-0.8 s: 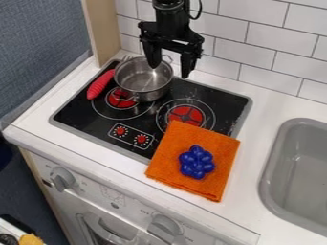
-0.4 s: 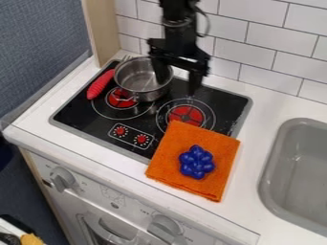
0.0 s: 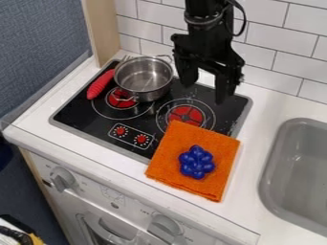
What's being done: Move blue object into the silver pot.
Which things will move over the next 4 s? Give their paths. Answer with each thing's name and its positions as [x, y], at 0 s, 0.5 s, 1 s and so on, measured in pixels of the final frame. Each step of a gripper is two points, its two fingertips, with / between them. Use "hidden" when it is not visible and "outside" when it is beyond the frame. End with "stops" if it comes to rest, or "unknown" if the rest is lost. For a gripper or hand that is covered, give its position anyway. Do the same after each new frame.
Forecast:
blue toy grapes: [197, 162] [197, 162] [197, 162] [181, 131] [165, 100] [149, 70] [148, 70] [152, 77] [154, 82]
black robot gripper: [187, 86]/[219, 103] [182, 123]/[213, 143] [177, 159]/[207, 184] [163, 131]/[191, 151] [148, 102]/[175, 118] [134, 74]/[159, 85] [135, 70]/[163, 79] [141, 72]/[171, 81] [145, 74]/[176, 82]

